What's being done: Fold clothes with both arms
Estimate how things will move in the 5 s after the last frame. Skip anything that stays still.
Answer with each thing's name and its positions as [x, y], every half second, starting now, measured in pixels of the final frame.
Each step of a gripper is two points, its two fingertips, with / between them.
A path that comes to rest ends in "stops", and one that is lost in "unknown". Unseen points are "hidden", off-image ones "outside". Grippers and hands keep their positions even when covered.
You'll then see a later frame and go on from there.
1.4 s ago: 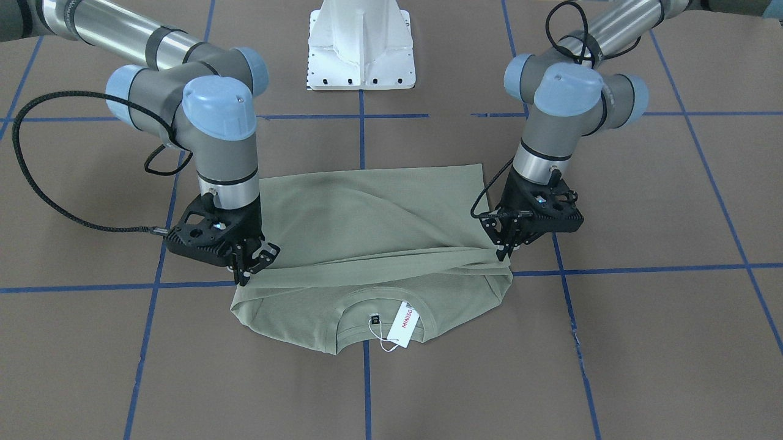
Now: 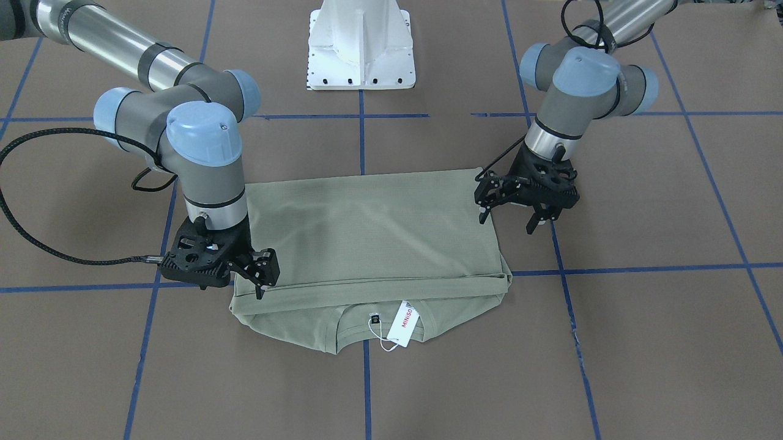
green T-shirt: [372, 253] [372, 253] [372, 253] [372, 253] [373, 257] [394, 276] [419, 298] [443, 319] stops
robot's left gripper: [526, 213]/[485, 202] [502, 184]/[469, 176] [482, 173]/[457, 168] [473, 173]/[467, 172] [485, 183]/[483, 183] [543, 241]/[541, 241] [574, 341]/[572, 341] [599, 379]/[586, 378] [604, 354]/[553, 344] [595, 340]/[545, 329] [586, 335]/[537, 325]
robot's right gripper: [260, 294]/[209, 286] [261, 293]/[210, 285] [262, 293]/[211, 285] [262, 293]/[211, 285] [262, 293]/[211, 285] [263, 292]/[212, 284] [264, 292]/[213, 284] [276, 288]/[226, 279] [317, 284]/[276, 273] [341, 268]/[309, 259] [342, 260]/[315, 252]

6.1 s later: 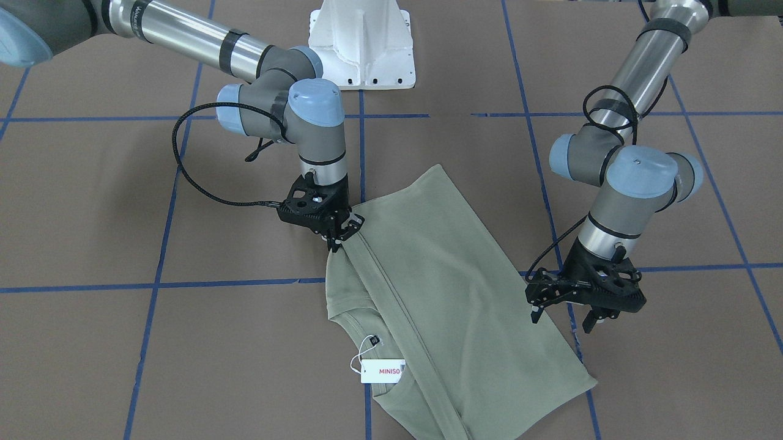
green T-shirt: [443, 319] [415, 285] [394, 260] [388, 253] [383, 248] stops
robot's left gripper: [582, 330]/[535, 321] [580, 329]/[532, 319] [578, 328]/[531, 318] [576, 328]/[529, 318] [569, 325]/[522, 314] [565, 323]/[518, 312] stops
robot's right gripper: [334, 250]/[333, 250] [325, 197]/[323, 197] [312, 148]/[311, 148] [316, 142]/[305, 140] [336, 156]/[297, 155] [344, 157]/[306, 160] [339, 162]/[312, 164] [342, 160]/[316, 163] [343, 160]/[321, 163] stops

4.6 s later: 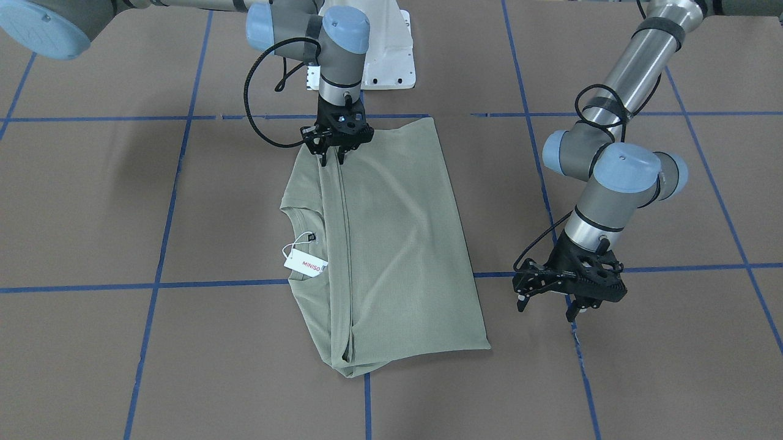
robot's right gripper: [340, 162]/[323, 164] [337, 162]/[325, 164] [334, 163]/[329, 163] [322, 158]/[321, 158] [289, 158]/[288, 158] [296, 166]/[269, 168] [336, 201]/[290, 204] [339, 233]/[294, 236] [337, 246]/[294, 250] [327, 249]/[284, 254] [295, 263]/[250, 269]

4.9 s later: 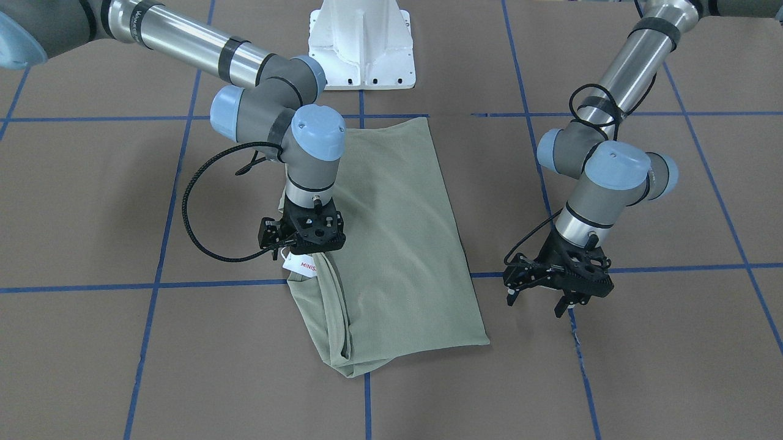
robot's left gripper: [554, 314]/[510, 303] [553, 314]/[509, 303] [544, 306]/[500, 295] [513, 223]/[476, 211] [471, 142]/[442, 132] [445, 127]/[425, 125] [434, 125]/[414, 124] [429, 123]/[409, 121] [421, 124]/[406, 123] [420, 125]/[407, 124] [413, 126]/[413, 126]
robot's right gripper: [309, 258]/[265, 263] [258, 273]/[211, 279] [275, 252]/[226, 260] [273, 197]/[232, 203] [271, 172]/[237, 175] [274, 169]/[242, 172] [275, 168]/[243, 171] [276, 168]/[244, 171] [276, 167]/[244, 170] [279, 166]/[247, 169] [295, 167]/[266, 165]

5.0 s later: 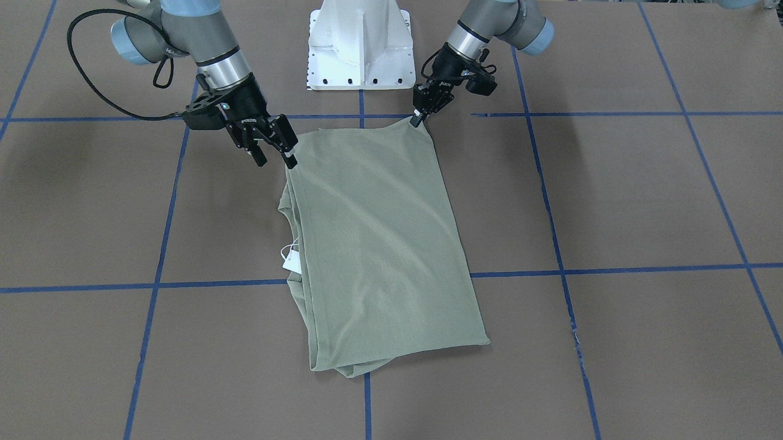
green T-shirt: [379, 244] [379, 244] [379, 244] [379, 244] [379, 247] [374, 224] [369, 196] [364, 171] [367, 184] [370, 197] [370, 208]
robot's left gripper: [413, 126]/[413, 126] [412, 125]/[411, 125] [412, 125]/[411, 125] [413, 125]/[412, 125] [413, 126]/[412, 125] [413, 125]/[412, 125] [418, 96]/[417, 96] [425, 34]/[424, 34] [417, 67]/[416, 67] [430, 129]/[428, 129] [439, 187]/[437, 186]
robot's right gripper: [294, 167]/[266, 165] [325, 152]/[297, 147] [326, 147]/[296, 141] [324, 148]/[296, 143] [322, 150]/[302, 146] [315, 148]/[313, 148] [311, 114]/[309, 114] [298, 63]/[296, 63] [307, 97]/[305, 96] [311, 153]/[308, 153] [327, 201]/[324, 201]

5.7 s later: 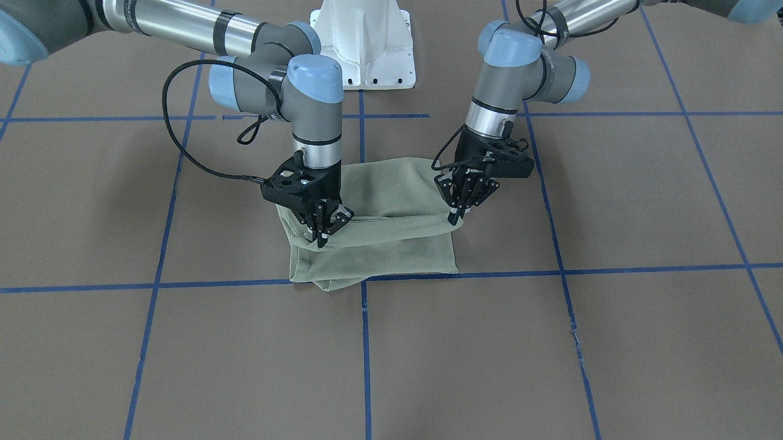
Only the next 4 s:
robot's left gripper: [454, 224]/[452, 224] [446, 234]/[445, 234] [448, 246]/[446, 246] [478, 245]/[443, 241] [488, 244]/[445, 237] stops
robot's right gripper: [321, 246]/[318, 245] [321, 250]/[316, 248] [324, 255]/[309, 250] [357, 244]/[314, 233] [370, 228]/[327, 220] [364, 262]/[327, 251] [352, 277]/[324, 266] [347, 275]/[339, 272] [340, 275]/[340, 275]

